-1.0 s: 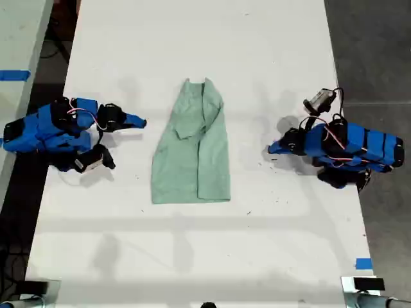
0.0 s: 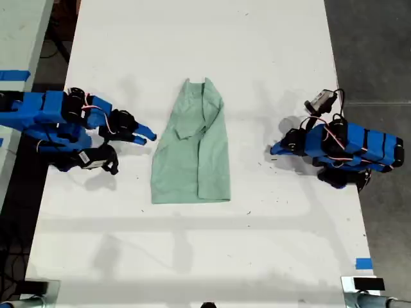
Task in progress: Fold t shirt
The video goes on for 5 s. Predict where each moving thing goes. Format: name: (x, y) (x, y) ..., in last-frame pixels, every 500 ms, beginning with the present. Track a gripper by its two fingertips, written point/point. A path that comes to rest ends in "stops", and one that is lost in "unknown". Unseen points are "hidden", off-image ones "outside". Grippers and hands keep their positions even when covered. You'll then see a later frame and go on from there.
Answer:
green t-shirt: (193, 148) (193, 148) (190, 148) (193, 145) (195, 142) (197, 140) stops
robot's left gripper: (148, 142)/(153, 140) (151, 160)/(160, 158) (154, 159)/(154, 159) (179, 153)/(179, 153) (196, 156)/(205, 155) (197, 146)/(202, 146) (176, 140)/(178, 141) (146, 124)/(146, 124) (147, 130)/(147, 130) stops

